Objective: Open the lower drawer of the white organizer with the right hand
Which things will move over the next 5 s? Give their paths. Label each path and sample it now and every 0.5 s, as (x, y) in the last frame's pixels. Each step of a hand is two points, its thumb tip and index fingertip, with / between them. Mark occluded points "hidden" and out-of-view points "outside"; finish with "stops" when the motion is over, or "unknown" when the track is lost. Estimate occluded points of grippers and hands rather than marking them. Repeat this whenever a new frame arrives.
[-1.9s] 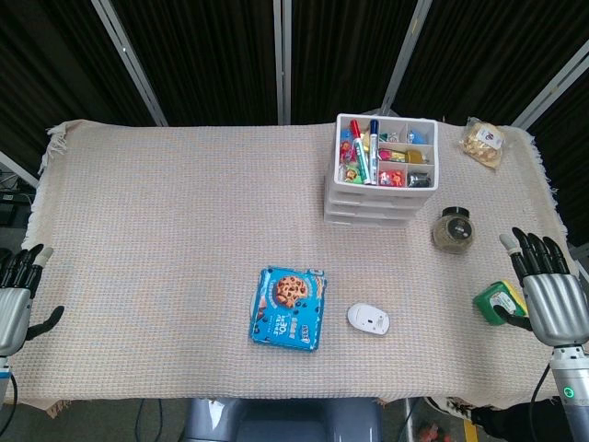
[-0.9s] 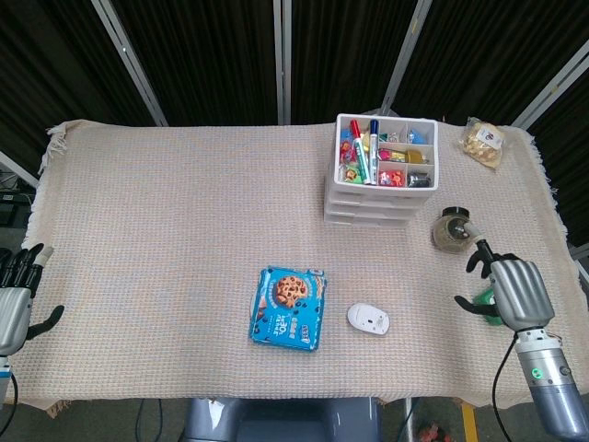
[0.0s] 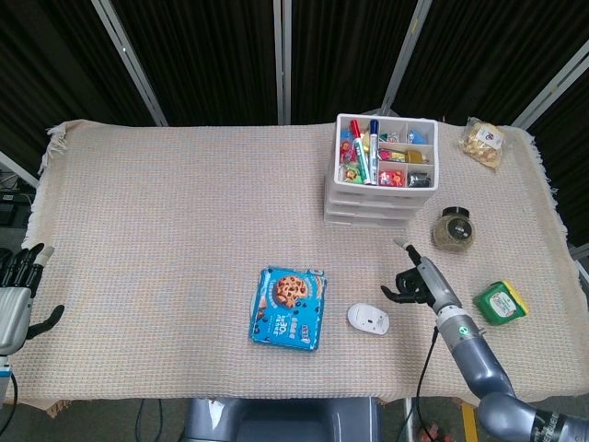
right robot hand: (382, 287)/(396, 240) (368, 268)/(385, 231) (357, 256)/(372, 227) (355, 244)/(375, 221) (360, 236)/(375, 216) (364, 230)/(373, 215) (363, 226)/(371, 214) (357, 225)/(364, 214) (353, 223)/(367, 216) (350, 227)/(367, 221) (348, 238)/(364, 232)

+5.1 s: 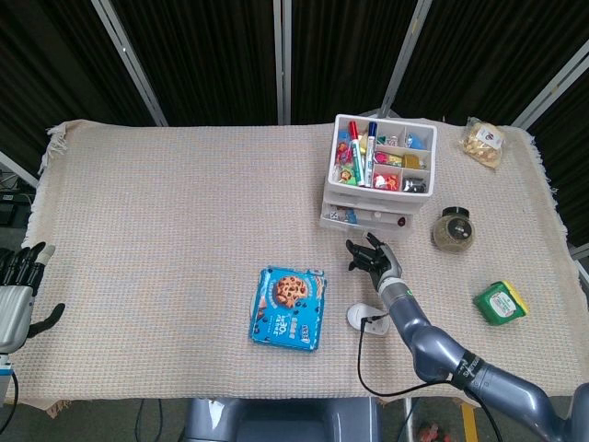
translucent lower drawer: (367, 211) (367, 214) (367, 214) (368, 215) (367, 214) (367, 214) (367, 214) (367, 214) (367, 214) (367, 219) (366, 231)
small white cap: (377, 215) (377, 217) (378, 217) (378, 219) (378, 215) (378, 215) (378, 215) (378, 215) (378, 215) (377, 223) (375, 239)
right robot hand: (348, 241)/(364, 234) (349, 247)/(365, 239) (353, 251)/(374, 234) (351, 260)/(371, 222) (369, 263)/(381, 225) (398, 269)/(403, 231) (408, 268)/(412, 224) (408, 263)/(410, 225) (401, 258)/(408, 226) (397, 258)/(404, 234) (400, 274)/(400, 251)

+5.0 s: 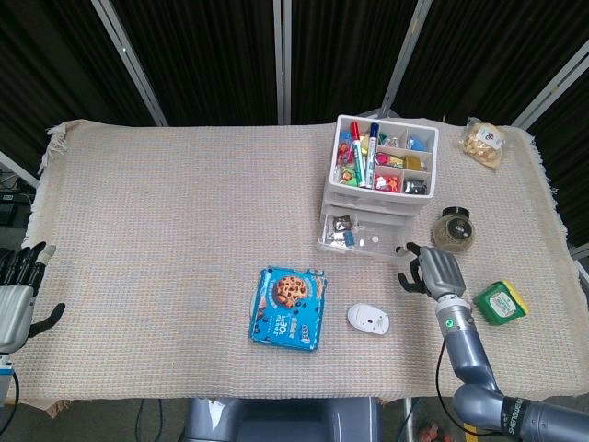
right robot hand: (400, 274)/(400, 251) (401, 286)/(399, 262) (394, 283)/(401, 246) (382, 269)/(384, 236) (373, 263)/(368, 235) (367, 258)/(360, 233) (366, 254)/(359, 231) (365, 256)/(358, 234) (366, 255)/(360, 236) (369, 254)/(363, 237) (375, 255)/(368, 239)

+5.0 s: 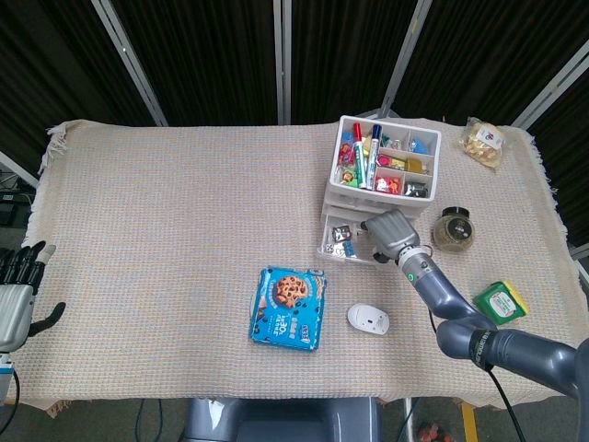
small white cap: (375, 250) (375, 250) (375, 250) (375, 249) (375, 248) (374, 243) (386, 245) (426, 262) (457, 283) (468, 299) (464, 310)
right robot hand: (375, 255)/(368, 239) (379, 258)/(372, 241) (381, 259)/(373, 242) (379, 257)/(373, 243) (376, 253)/(373, 242) (375, 249)/(372, 238) (386, 251)/(384, 240) (425, 268)/(424, 256) (454, 289)/(455, 277) (464, 304)/(466, 293) (463, 315)/(464, 303)

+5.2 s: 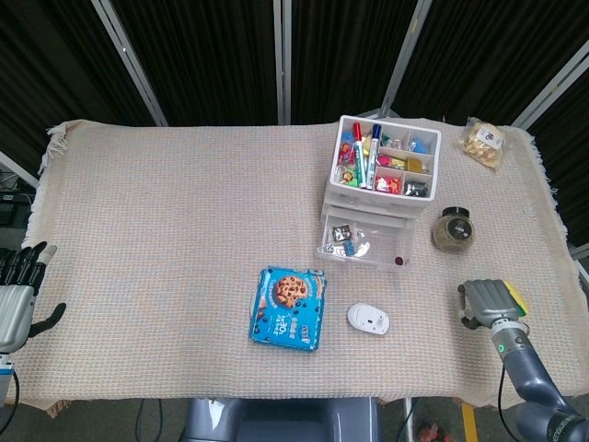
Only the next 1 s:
small white cap: (463, 314) (450, 311) (447, 310)
right robot hand: (463, 320)/(463, 308) (463, 313)/(463, 292) (468, 293)/(469, 243)

